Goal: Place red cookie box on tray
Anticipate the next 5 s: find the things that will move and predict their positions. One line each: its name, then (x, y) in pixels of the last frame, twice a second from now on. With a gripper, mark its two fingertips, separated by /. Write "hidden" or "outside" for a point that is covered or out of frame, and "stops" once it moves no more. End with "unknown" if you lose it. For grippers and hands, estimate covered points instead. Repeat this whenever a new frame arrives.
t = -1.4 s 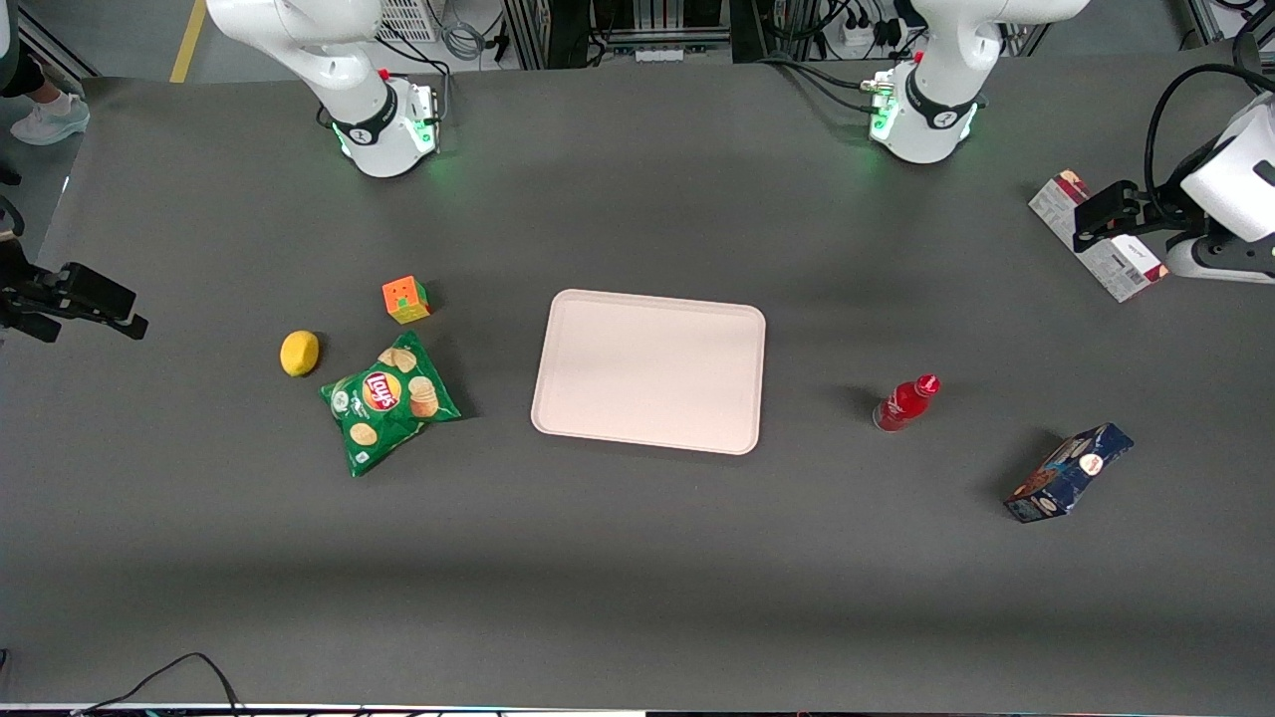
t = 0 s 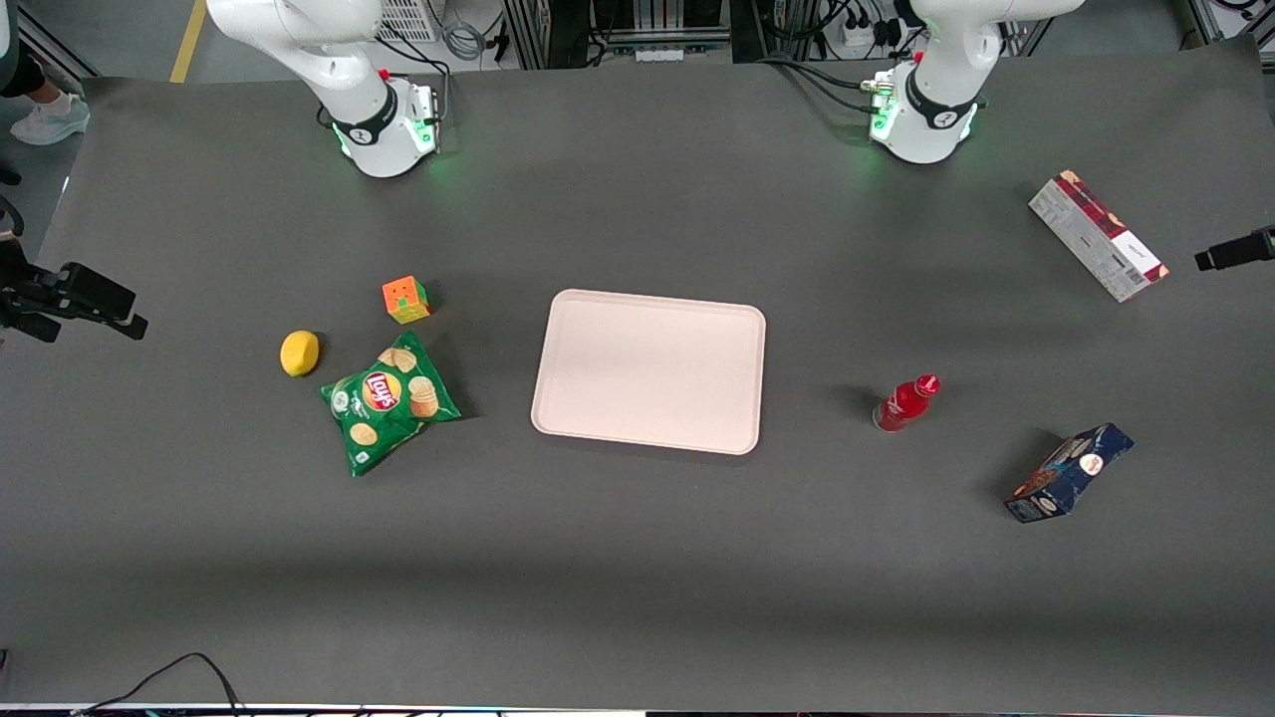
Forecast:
red and white cookie box: (1098, 235) (1098, 235) (1098, 235) (1098, 235) (1098, 235) (1098, 235) (1100, 235) (1115, 241) (1139, 281) (1085, 323) (915, 352)
right gripper: (1199, 265)/(1197, 255) (1167, 257)/(1173, 246) (1135, 250)/(1149, 238) (1106, 245)/(1124, 231) (1093, 247)/(1113, 231) (1080, 245)/(1102, 229) (1085, 243)/(1104, 229) (1101, 246)/(1119, 234) (1120, 283)/(1137, 271) (1063, 318)/(1073, 297) (896, 346)/(902, 322)

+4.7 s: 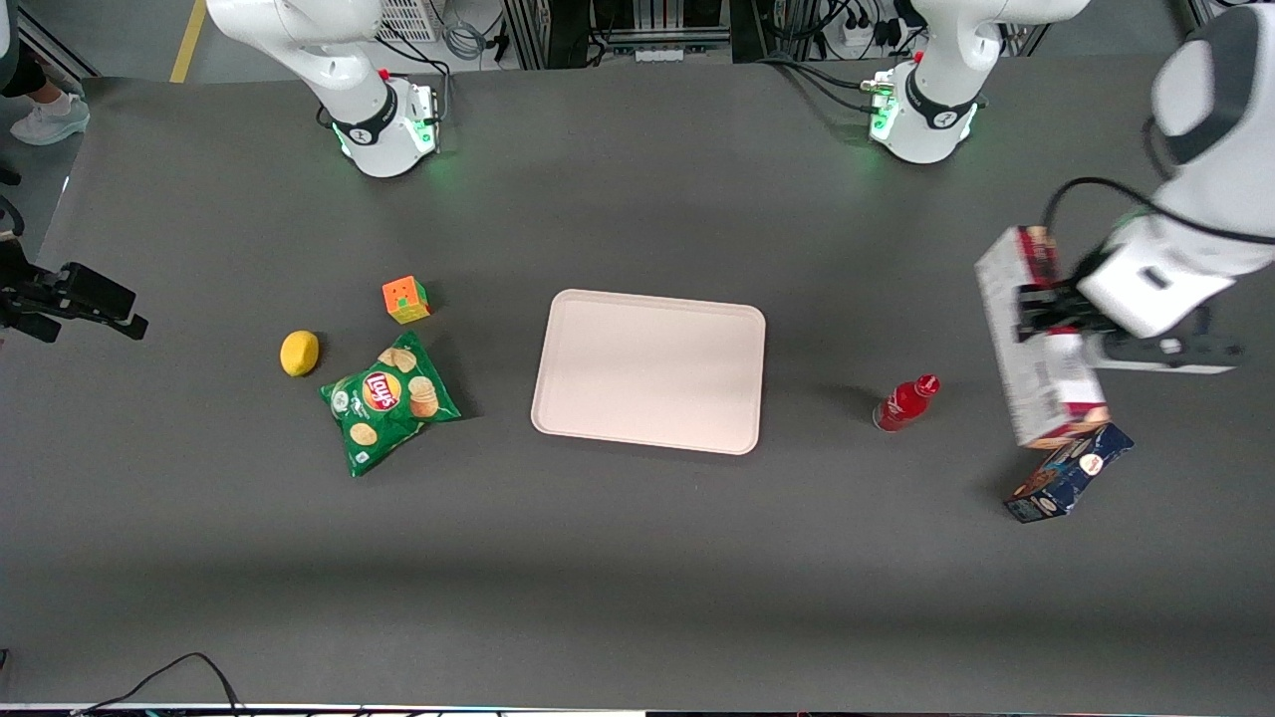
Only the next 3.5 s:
red and white cookie box: (1042, 337) (835, 368) (755, 380) (741, 380) stops
right gripper: (1020, 329)/(1024, 301) (820, 370)/(837, 357) (741, 385)/(768, 382) (726, 384)/(756, 382) (725, 383)/(757, 381) (723, 386)/(762, 384) (784, 415)/(795, 390) (979, 396)/(973, 370)

